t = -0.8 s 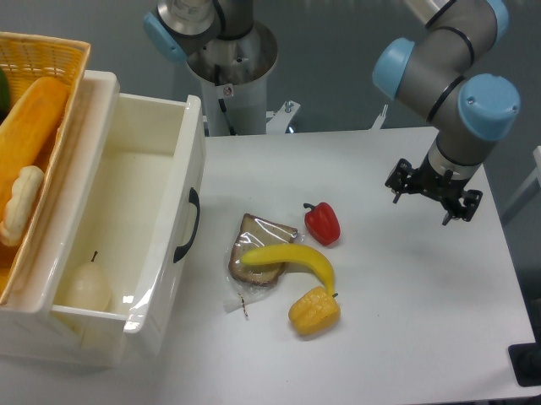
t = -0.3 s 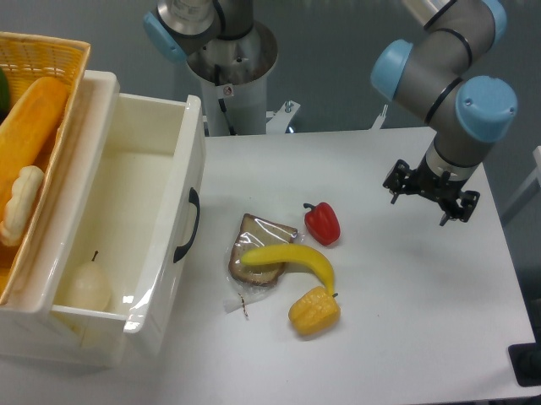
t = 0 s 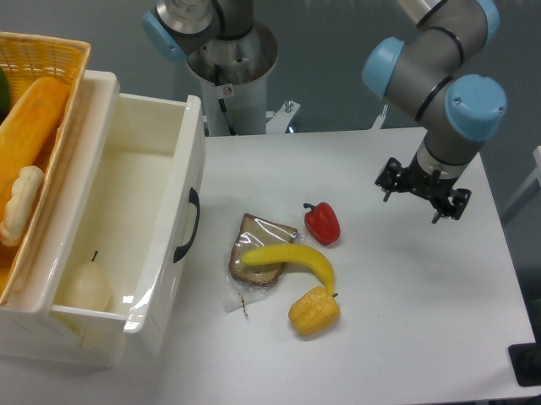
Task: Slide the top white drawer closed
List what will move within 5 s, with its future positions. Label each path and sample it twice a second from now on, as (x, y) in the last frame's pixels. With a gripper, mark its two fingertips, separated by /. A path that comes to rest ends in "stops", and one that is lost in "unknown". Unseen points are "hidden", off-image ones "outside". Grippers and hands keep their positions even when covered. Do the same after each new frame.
white drawer with black handle: (130, 219) (130, 219) (130, 219) (130, 219) (130, 219) (130, 219) (126, 218) (116, 215) (100, 213) (80, 210) (70, 208)
pale pear: (89, 286) (89, 286) (89, 286) (89, 286) (89, 286) (89, 286) (85, 285) (76, 283) hidden hidden hidden
gripper: (430, 217)/(387, 197) (412, 213)/(367, 194) (370, 229)/(338, 222) (307, 241)/(307, 241) (254, 244)/(254, 244) (218, 234)/(218, 234) (201, 223)/(201, 223) (191, 220)/(191, 220) (171, 214)/(171, 214) (150, 212)/(150, 212) (135, 210)/(135, 210)

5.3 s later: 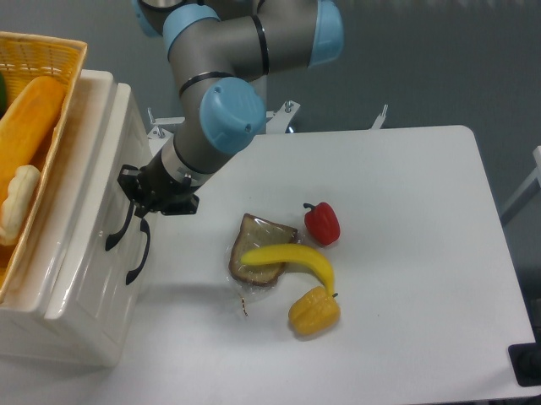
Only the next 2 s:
gripper: (138, 211)/(138, 211) (211, 221)/(195, 216) (316, 216)/(290, 212) (401, 193)/(354, 192) (465, 179)/(417, 179)

